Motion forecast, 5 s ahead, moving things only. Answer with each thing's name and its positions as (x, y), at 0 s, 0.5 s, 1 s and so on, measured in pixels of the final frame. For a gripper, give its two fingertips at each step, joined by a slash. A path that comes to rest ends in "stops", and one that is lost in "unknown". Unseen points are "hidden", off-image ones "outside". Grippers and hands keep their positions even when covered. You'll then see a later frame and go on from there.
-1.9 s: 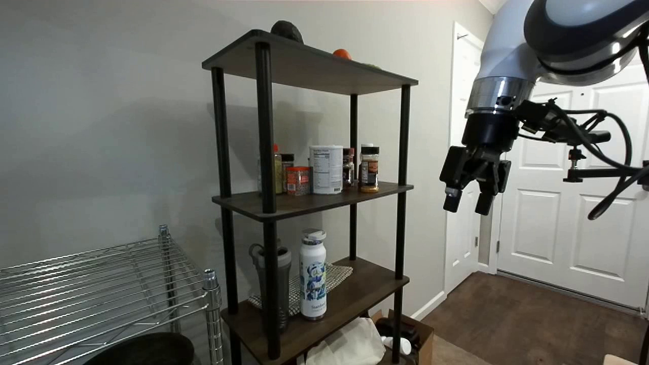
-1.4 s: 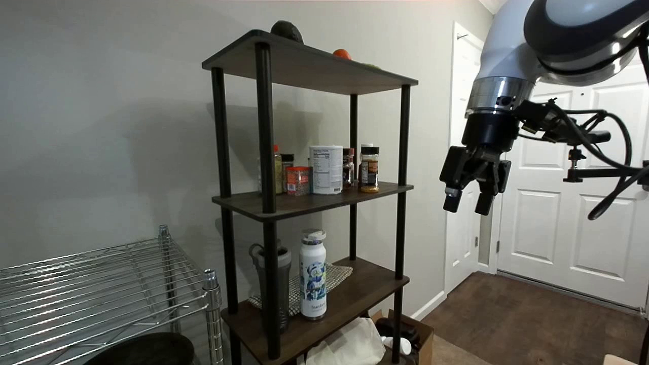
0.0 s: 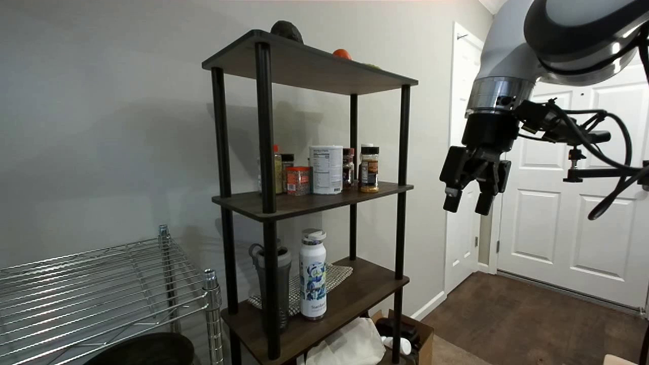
gripper: (480, 214)/(450, 212) (480, 214)/(450, 212) (480, 214)/(450, 212) (480, 214)/(450, 212) (480, 214)/(450, 212) (473, 213)/(443, 209) (458, 213)/(428, 211) (449, 212)/(420, 211) (429, 210)/(399, 211) (407, 197)/(375, 194) (394, 183)/(363, 175)

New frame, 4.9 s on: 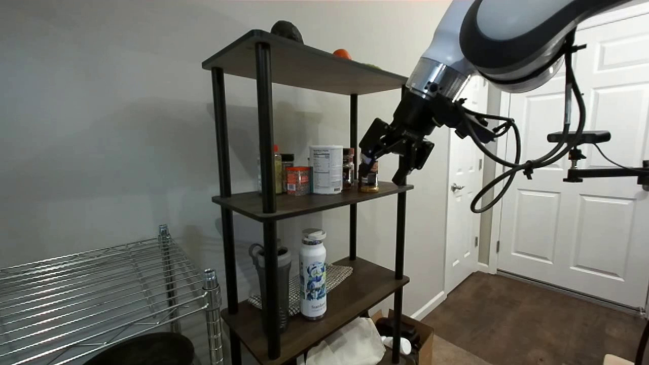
gripper: (394, 184)/(363, 176) (390, 184)/(359, 175) (387, 187)/(356, 179) (374, 187)/(343, 178) (353, 178)/(322, 169) (349, 175)/(317, 167) (348, 175)/(317, 167) (343, 180)/(312, 172) (324, 182)/(292, 173) (330, 182)/(300, 173) (322, 181)/(291, 167)

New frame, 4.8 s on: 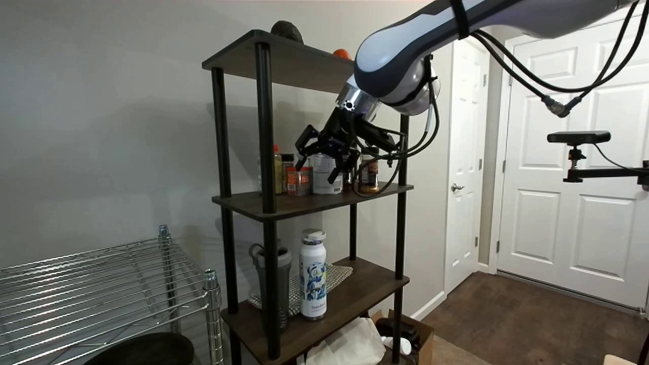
gripper: (328, 182)/(298, 170) (315, 179)/(285, 164) (312, 176)/(283, 162) (296, 168)/(266, 156) (292, 169)/(261, 162) (275, 170)/(242, 163) (272, 173)/(239, 166) (272, 173)/(239, 166) (274, 174)/(241, 167) (282, 178)/(251, 172) (291, 180)/(262, 174)

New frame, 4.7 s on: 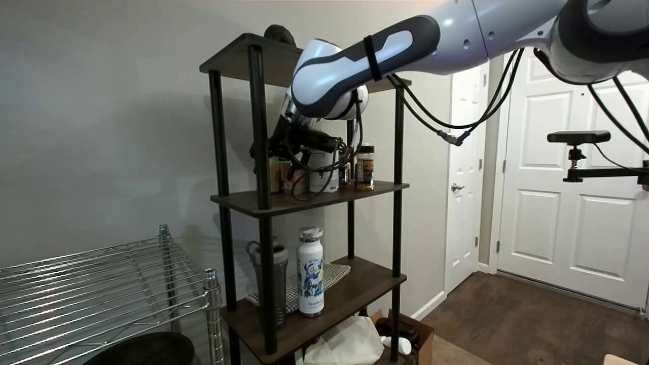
gripper: (288, 179)/(257, 173) (293, 181)/(264, 175) (297, 183)/(268, 177) (297, 184)/(269, 178) (297, 184)/(269, 178) (296, 186)/(268, 180) (295, 184)/(267, 177) (296, 184)/(268, 177) (302, 184)/(275, 177) (313, 180)/(285, 173) (317, 181)/(289, 174)

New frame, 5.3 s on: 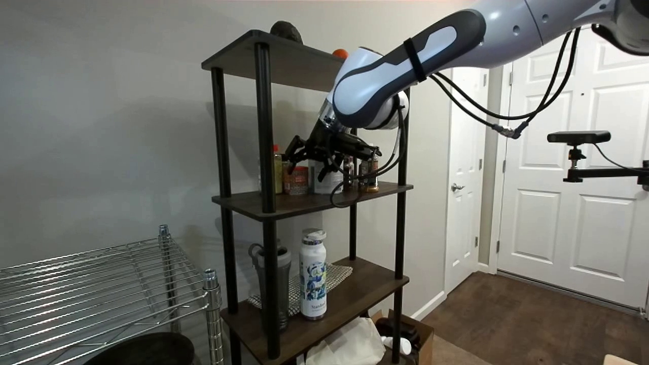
gripper: (318, 180)/(290, 173) (317, 183)/(289, 175) (315, 186)/(288, 178) (313, 186)/(286, 178) (311, 186)/(283, 178) (307, 182)/(280, 174) (308, 182)/(281, 174) (304, 179)/(278, 174) (300, 181)/(273, 176) stops

